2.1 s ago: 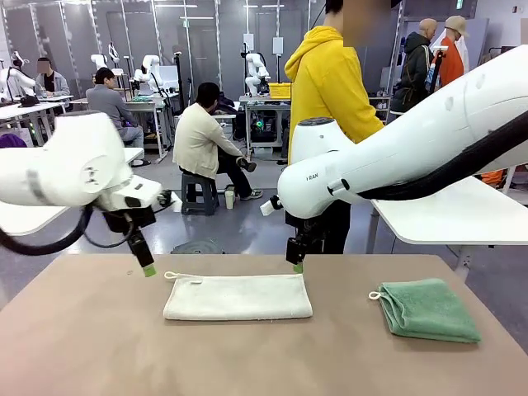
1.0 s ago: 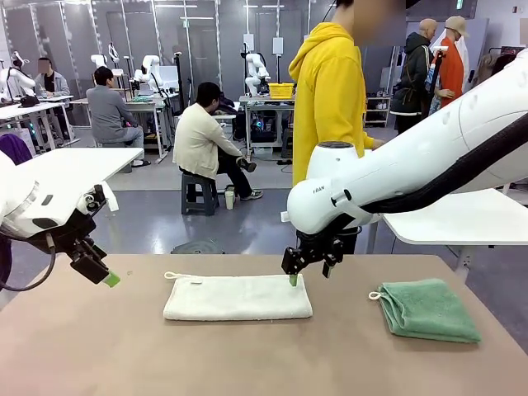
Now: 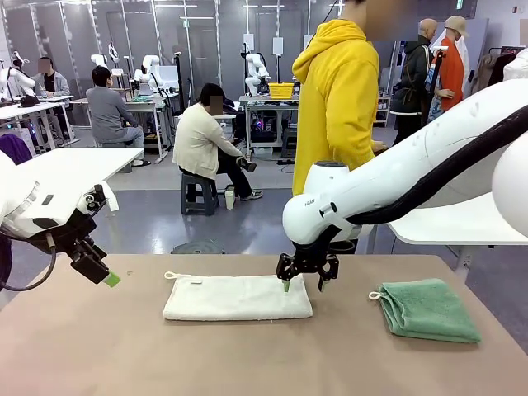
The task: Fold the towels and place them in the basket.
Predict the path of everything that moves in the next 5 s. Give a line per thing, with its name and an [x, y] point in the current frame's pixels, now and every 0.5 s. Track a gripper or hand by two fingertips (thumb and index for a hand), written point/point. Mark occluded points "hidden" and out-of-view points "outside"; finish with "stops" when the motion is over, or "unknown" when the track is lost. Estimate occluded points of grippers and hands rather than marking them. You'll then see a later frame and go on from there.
white towel: [238, 297] [238, 297] [238, 297] [239, 297] [255, 297] [268, 296] [274, 294] [265, 294] [261, 296] stops
hand on the left: outside outside outside outside outside outside outside [292, 228]/[288, 235] [281, 232]/[277, 241] [284, 228]/[280, 235] [286, 223]/[281, 230]
hand on the right: [380, 152]/[389, 148] [380, 153]/[389, 149] [371, 157]/[380, 154] [352, 167]/[358, 167] outside outside [342, 197]/[343, 202] [338, 203]/[340, 209] [332, 205]/[335, 210] outside outside
robot's right gripper: [320, 290]/[288, 289] [315, 295]/[284, 293] [309, 297]/[288, 296] [298, 297]/[294, 296] [304, 293]/[302, 293] [337, 265]/[336, 265] [295, 256]/[293, 256] [265, 266]/[263, 266] [252, 280]/[250, 280] [247, 283]/[244, 283] [260, 277]/[230, 277]

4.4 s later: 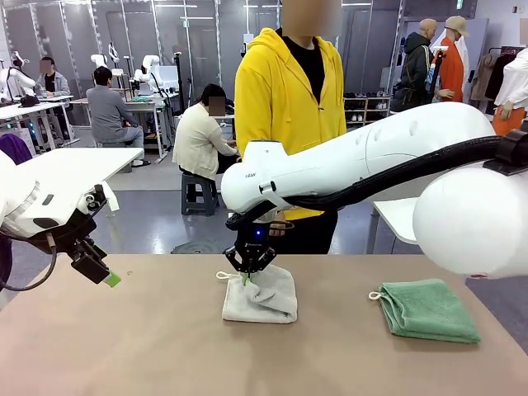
hand on the left: [284, 229]/[280, 236] [285, 224]/[281, 231] [287, 219]/[282, 226] [289, 214]/[284, 220] [289, 214]/[284, 221] [289, 215]/[284, 221] [288, 214]/[284, 221] [287, 214]/[282, 220] [288, 205]/[283, 212] stops
robot's right gripper: [248, 283]/[246, 283] [258, 278]/[232, 279] [258, 275]/[227, 274] [261, 268]/[228, 266] [259, 271]/[225, 269] [259, 271]/[225, 268] [259, 271]/[225, 268] [259, 270]/[225, 268] [262, 259]/[229, 255] [303, 264]/[273, 250] [308, 289]/[285, 269]

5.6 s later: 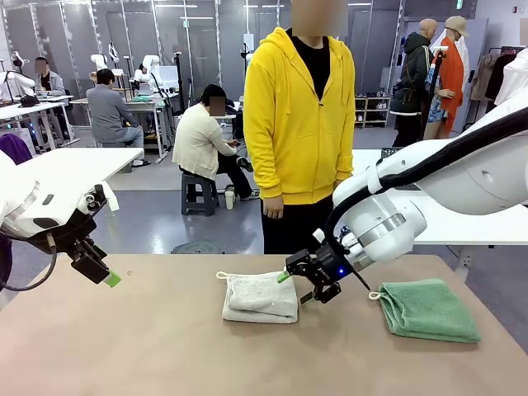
white towel: [261, 298] [260, 298] [258, 298] [249, 297] [244, 297] [249, 296] [265, 292] [296, 290] [353, 289] [391, 283] [406, 287]
hand on the left: [282, 215]/[277, 219] [267, 223]/[262, 227] [252, 231]/[246, 235] [246, 236]/[240, 241] [246, 238]/[240, 242] [251, 235]/[246, 239] [261, 234]/[255, 238] [269, 232]/[263, 237] [275, 232]/[269, 236] [281, 234]/[275, 238] [275, 243]/[269, 247]
hand on the right: [335, 191]/[337, 200] [329, 200]/[330, 207] [324, 207]/[325, 215] outside outside outside outside [348, 217]/[348, 225] [350, 226]/[349, 232] stops
robot's right gripper: [301, 302]/[279, 280] [297, 305]/[276, 282] [278, 297]/[271, 289] [271, 295]/[271, 294] [269, 295]/[267, 293] [267, 294]/[266, 293] [268, 291]/[267, 289] [313, 271]/[311, 270] [367, 270]/[365, 269] [398, 258]/[396, 258] [423, 263]/[422, 263]

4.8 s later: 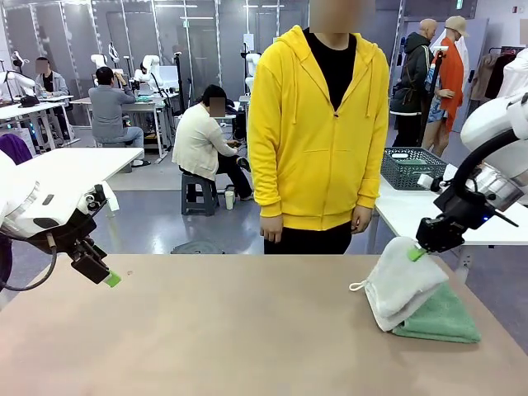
white towel: [403, 284] [412, 293] [417, 301] [417, 303] [417, 303] [417, 303] [417, 303] [417, 303] [417, 303] [401, 292] [400, 224]
green towel: [427, 310] [427, 310] [427, 310] [427, 310] [427, 310] [427, 310] [427, 310] [427, 310] [427, 310] [412, 300] [406, 227]
hand on the left: [280, 238]/[275, 243] [266, 249]/[261, 254] [252, 254]/[246, 259] [265, 253]/[259, 258] [269, 252]/[263, 257] [272, 251]/[266, 256] [278, 246]/[272, 250] [279, 246]/[272, 250] [259, 254]/[252, 259] [242, 257]/[236, 263] outside
hand on the right: [354, 227]/[352, 233] [342, 231]/[341, 238] [333, 235]/[333, 242] [338, 233]/[337, 239] [343, 231]/[342, 238] [344, 230]/[343, 237] [346, 227]/[345, 235] [346, 230]/[344, 237] [413, 250]/[428, 266] [413, 273]/[431, 278] [407, 209]/[414, 208]
robot's left gripper: [116, 282]/[105, 258] [116, 282]/[105, 258] [116, 282]/[105, 258] [116, 282]/[105, 258] [116, 282]/[105, 258] [116, 282]/[105, 258] [116, 282]/[105, 258] [113, 277]/[103, 254] [53, 208]/[48, 197] outside outside
robot's right gripper: [414, 259]/[412, 259] [434, 273]/[427, 271] [451, 292]/[432, 287] [468, 284]/[435, 280] [457, 273]/[423, 271] [460, 273]/[426, 271] [460, 273]/[426, 271] [461, 265]/[428, 264] [499, 211]/[474, 212] outside outside

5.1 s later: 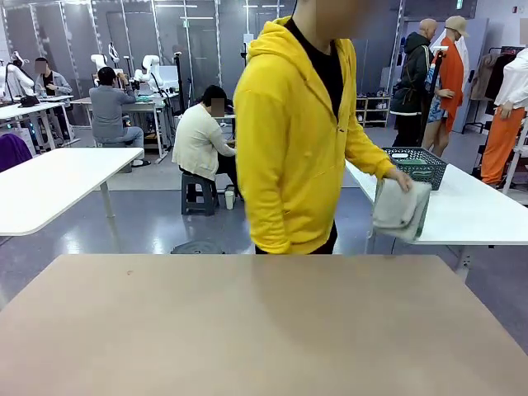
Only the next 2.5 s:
white towel: [400, 207] [413, 146] [413, 160] stops
green towel: [405, 210] [408, 151] [412, 169] stops
hand on the left: outside [312, 252]/[324, 260] [329, 235]/[338, 239] [337, 231]/[347, 235] [347, 231]/[357, 233] [344, 234]/[354, 236]
hand on the right: [407, 191]/[412, 190] [393, 130]/[402, 130] [401, 154]/[409, 157] [406, 145]/[414, 141] [365, 171]/[369, 169] outside

